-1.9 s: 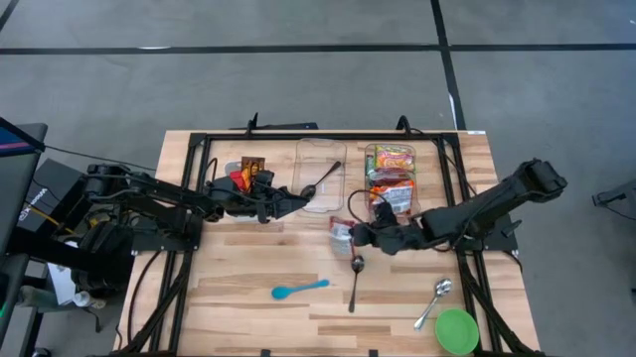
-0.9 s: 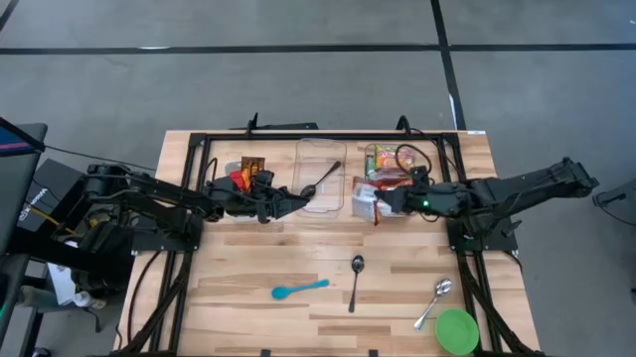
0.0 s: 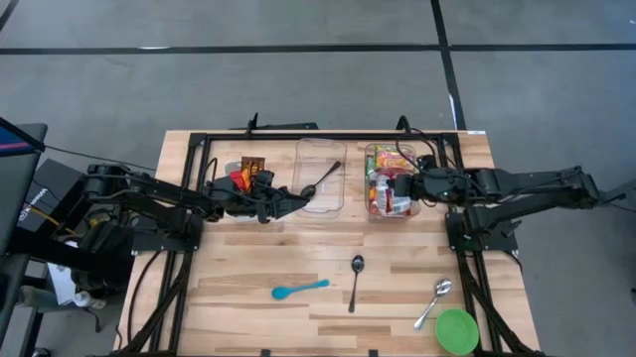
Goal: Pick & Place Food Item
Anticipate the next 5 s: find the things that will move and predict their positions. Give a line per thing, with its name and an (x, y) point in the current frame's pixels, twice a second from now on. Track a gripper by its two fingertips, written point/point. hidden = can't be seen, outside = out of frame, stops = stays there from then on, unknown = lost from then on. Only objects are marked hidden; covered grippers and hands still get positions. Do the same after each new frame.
robot's right gripper: (387, 181)/(387, 181) (387, 182)/(387, 182) (386, 183)/(386, 183) (392, 185)/(392, 185) (404, 190)/(404, 190) (415, 189)/(415, 189) (410, 188)/(410, 188) (409, 184)/(409, 184) (409, 185)/(414, 185) (413, 182)/(419, 183) (415, 183)/(421, 184)

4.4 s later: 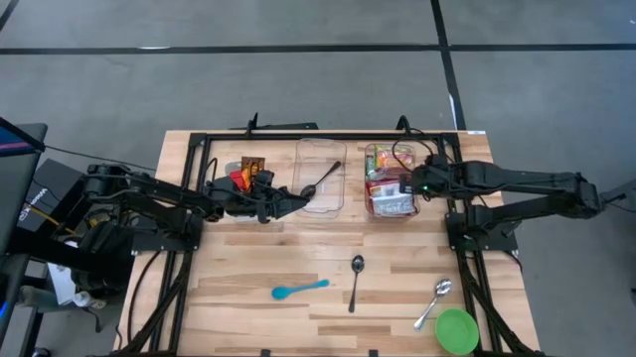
robot's right gripper: (411, 182)/(417, 183) (414, 182)/(421, 183) (413, 193)/(414, 193) (417, 194)/(417, 194) (415, 195)/(415, 195) (410, 191)/(410, 191) (410, 188)/(410, 188) (410, 188)/(410, 188) (400, 207)/(400, 207) (404, 235)/(404, 235) (407, 252)/(407, 252)

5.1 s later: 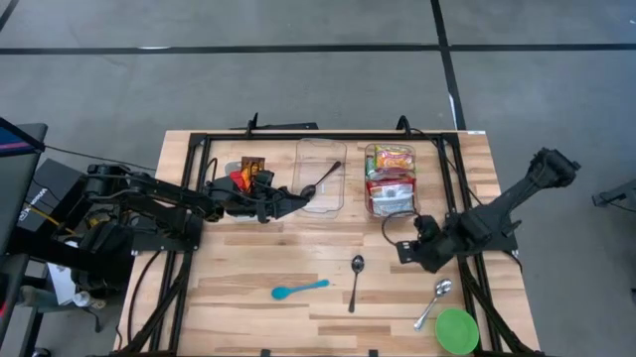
robot's left gripper: (309, 200)/(307, 203) (309, 212)/(306, 214) (287, 219)/(276, 224) (299, 246)/(286, 254) (301, 263)/(300, 275) (301, 271)/(301, 284) (299, 278)/(300, 290) (299, 277)/(301, 288) (298, 277)/(300, 288) stops
robot's right gripper: (407, 255)/(407, 255) (411, 273)/(411, 273) (407, 270)/(407, 270) (400, 260)/(400, 260) (399, 257)/(399, 257) (399, 257)/(399, 257) (398, 254)/(398, 254) (397, 252)/(397, 252) stops

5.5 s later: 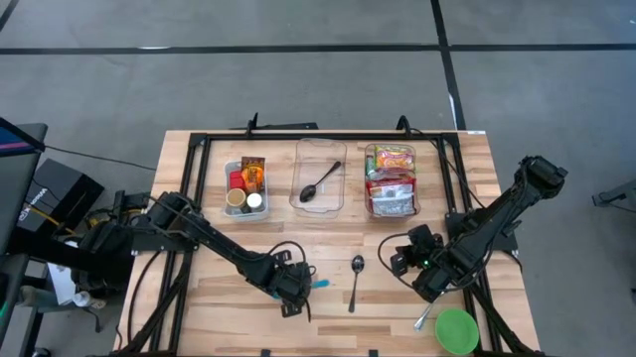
blue spoon: (298, 289) (298, 286) (297, 283) (298, 282) (303, 279) (303, 234) (302, 177) (310, 151) (319, 161) (320, 180) (322, 186)
robot's left gripper: (295, 281)/(297, 291) (295, 282)/(296, 287) (296, 284)/(296, 286) (296, 284)/(296, 286) (302, 283)/(302, 285) (301, 244)/(301, 246) (303, 184)/(304, 185) (306, 141)/(308, 142) (321, 163)/(323, 164) (319, 178)/(321, 179) (318, 184)/(320, 186)

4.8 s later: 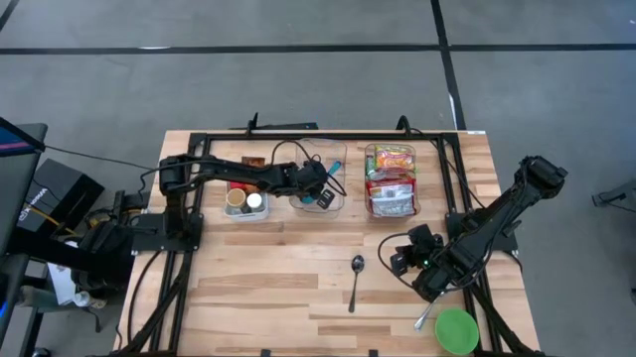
blue spoon: (320, 183) (324, 191) (327, 195) stops
robot's left gripper: (319, 184)/(320, 185) (318, 184)/(320, 186) (320, 171)/(323, 173) (312, 172)/(313, 173) (302, 246)/(302, 249) (297, 299)/(297, 302) (280, 303)/(280, 306) (288, 305)/(288, 308) (289, 306)/(289, 309) stops
robot's right gripper: (396, 249)/(396, 249) (396, 249)/(396, 249) (396, 249)/(396, 249) (397, 250)/(397, 250) (398, 269)/(398, 269) (392, 294)/(392, 294) (406, 286)/(406, 286) (414, 289)/(414, 289) (424, 304)/(424, 304) (437, 301)/(437, 301) (431, 308)/(431, 308)

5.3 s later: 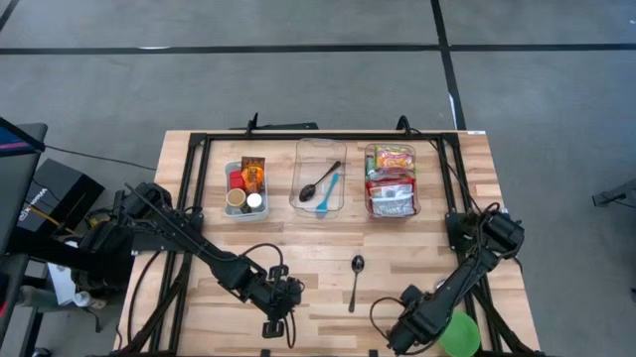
large silver spoon: (434, 301) hidden hidden hidden (425, 290) (426, 283) stops
robot's left gripper: (293, 309)/(293, 311) (293, 309)/(293, 312) (294, 309)/(294, 312) (294, 309)/(294, 312) (294, 309)/(294, 312) (294, 309)/(294, 312) (294, 309)/(294, 312) (296, 309)/(295, 312) (315, 308)/(315, 311) (332, 290)/(332, 292) (336, 282)/(336, 284)
robot's right gripper: (439, 317)/(439, 317) (434, 313)/(434, 313) (434, 311)/(434, 311) (429, 310)/(429, 310) (415, 299)/(415, 299) (406, 283)/(406, 283) (399, 270)/(399, 270) (403, 273)/(403, 273) (422, 263)/(422, 263) (431, 268)/(431, 268) (430, 281)/(430, 281)

